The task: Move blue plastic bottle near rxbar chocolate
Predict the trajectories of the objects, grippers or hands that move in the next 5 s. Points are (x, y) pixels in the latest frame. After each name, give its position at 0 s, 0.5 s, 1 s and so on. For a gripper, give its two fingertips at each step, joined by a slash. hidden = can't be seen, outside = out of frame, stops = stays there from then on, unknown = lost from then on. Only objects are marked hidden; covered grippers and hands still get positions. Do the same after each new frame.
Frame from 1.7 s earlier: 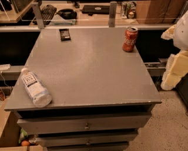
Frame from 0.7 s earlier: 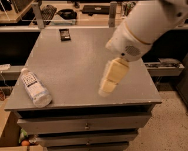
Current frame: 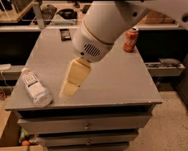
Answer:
clear plastic bottle: (36, 88) (36, 88) (36, 88) (36, 88) (36, 88) (37, 87) (39, 81) (43, 75) (46, 70) (47, 68) (56, 58)
robot gripper: (64, 98)/(75, 47) (54, 99)/(69, 51) (40, 100)/(58, 57) (26, 101)/(47, 65) (22, 101)/(46, 72) (23, 99)/(47, 76) (31, 92)/(46, 75) (39, 84)/(47, 72) (42, 80)/(50, 67) (43, 78)/(51, 65) (52, 67)/(60, 55)

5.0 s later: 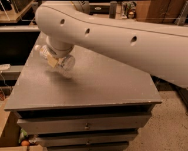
clear plastic bottle: (56, 58) (67, 44) (73, 37) (77, 34) (80, 35) stops
robot gripper: (52, 67)/(60, 55) (62, 51)/(71, 41) (68, 42)/(78, 34) (72, 39)/(82, 32) (74, 40)/(84, 32) (73, 39)/(83, 32) (70, 39)/(87, 32) (67, 37)/(90, 29) (68, 31)/(89, 22) (70, 24)/(88, 15) (80, 21)/(96, 12)

